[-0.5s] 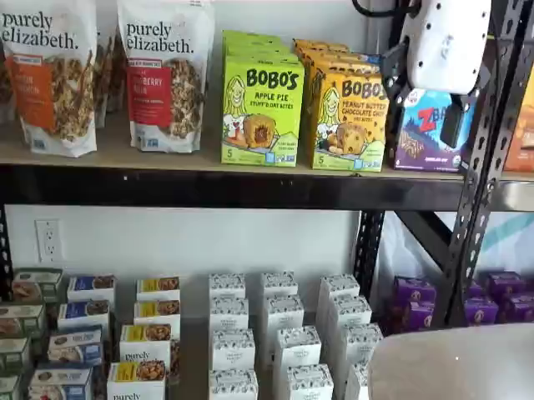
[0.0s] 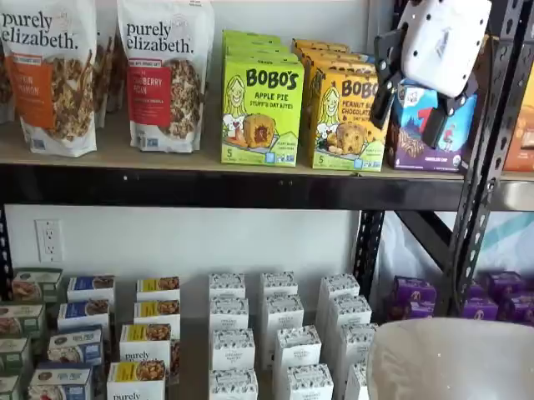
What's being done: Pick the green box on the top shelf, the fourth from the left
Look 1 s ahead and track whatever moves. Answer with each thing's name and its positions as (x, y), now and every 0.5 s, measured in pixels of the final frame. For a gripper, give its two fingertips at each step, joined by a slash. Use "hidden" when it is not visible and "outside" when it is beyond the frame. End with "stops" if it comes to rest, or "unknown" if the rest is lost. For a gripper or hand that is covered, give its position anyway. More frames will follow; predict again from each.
robot gripper: (376, 125)/(430, 145) (364, 119)/(414, 138) (330, 109)/(380, 122)

